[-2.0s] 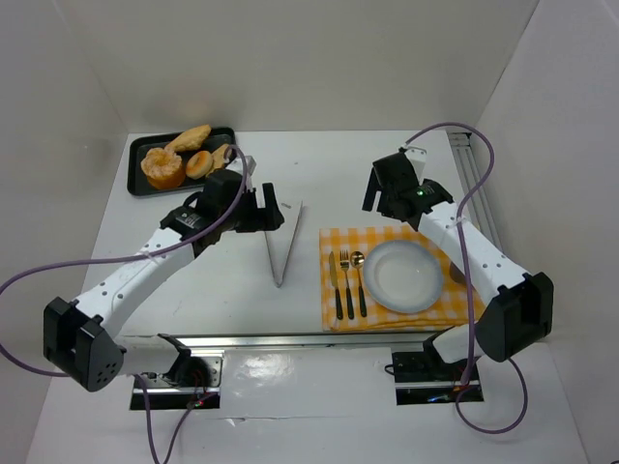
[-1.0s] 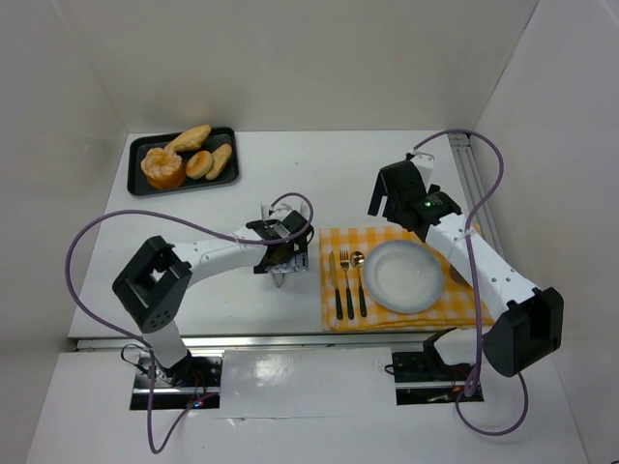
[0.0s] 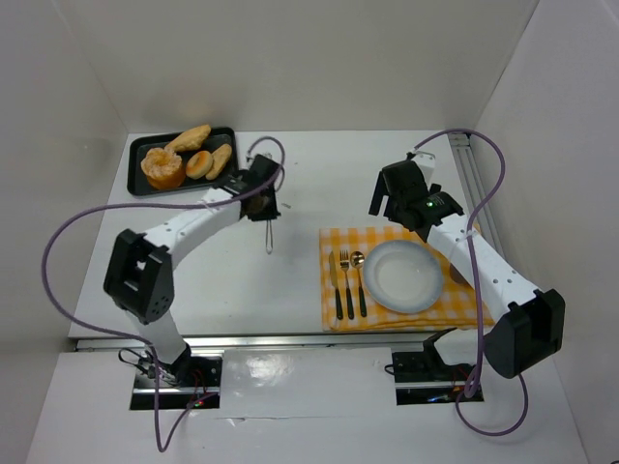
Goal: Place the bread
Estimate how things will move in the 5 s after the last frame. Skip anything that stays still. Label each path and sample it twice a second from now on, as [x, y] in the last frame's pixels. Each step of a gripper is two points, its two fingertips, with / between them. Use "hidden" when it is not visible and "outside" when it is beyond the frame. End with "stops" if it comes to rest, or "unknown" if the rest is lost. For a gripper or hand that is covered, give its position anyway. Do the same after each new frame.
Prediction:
metal tongs: [269, 211] [219, 171] [210, 158] [208, 158] [206, 159] [239, 168] [354, 263] [392, 274] [389, 267] [362, 248] [271, 189]
round bagel: [199, 164] hidden hidden hidden hidden [255, 137] [397, 253] [432, 273] [424, 263] [416, 267] [416, 267]
robot's left gripper: [268, 217]/[270, 216] [215, 184]/[233, 180] [201, 175]/[219, 172] [200, 179]/[218, 176] [202, 179]/[212, 177] [241, 180]/[251, 179] [344, 267]/[352, 270] [382, 280]/[390, 282] [373, 272]/[388, 276] [347, 255]/[365, 260] [252, 195]/[272, 192]
robot's right gripper: [380, 206]/[414, 215] [378, 206]/[412, 214] [377, 207]/[411, 215] [375, 207]/[409, 214] [374, 205]/[408, 213] [377, 179]/[412, 188] [412, 143]/[451, 158] [412, 145]/[451, 160] [409, 149]/[448, 164] stops

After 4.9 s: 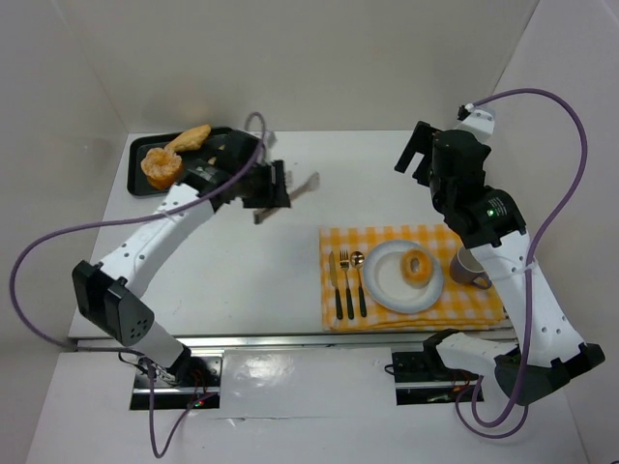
metal tongs: [283, 194] [225, 169] [211, 161] [209, 161] [213, 165] [296, 251] [353, 267] [372, 285] [352, 304] [347, 308] [346, 308]
small oblong bread roll: hidden hidden [219, 161] [217, 157] [221, 143] [324, 228] [379, 245] [391, 264] stops
robot's left gripper: [271, 204]/[290, 204] [218, 180]/[237, 175] [201, 180]/[222, 174] [205, 184]/[218, 180] [199, 159]/[208, 156] [291, 265]/[300, 265] [341, 277]/[350, 278] [351, 287]/[373, 290] [329, 248]/[349, 250] [329, 283]/[346, 290] [328, 304]/[337, 309]

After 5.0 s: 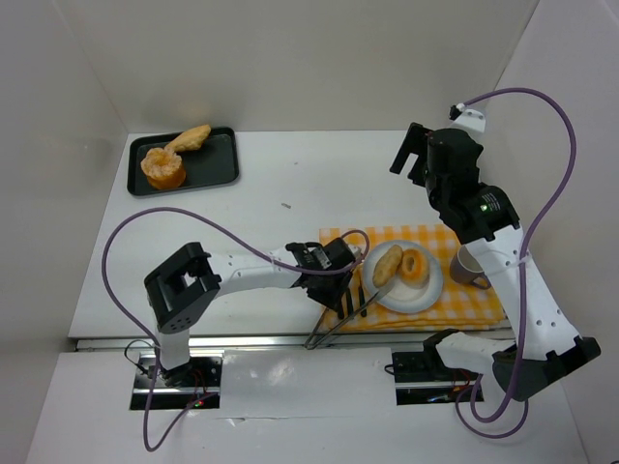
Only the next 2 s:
metal tongs: [346, 308] [341, 303] [301, 251] [288, 243] [283, 240]
robot's left gripper: [328, 304]/[337, 309] [326, 305]/[326, 305] [283, 247]/[283, 247] [261, 233]/[287, 232] [226, 193]/[257, 188]
robot's right gripper: [402, 153]/[440, 166] [401, 153]/[440, 166] [400, 154]/[438, 166] [400, 155]/[438, 167] [370, 187]/[405, 192]

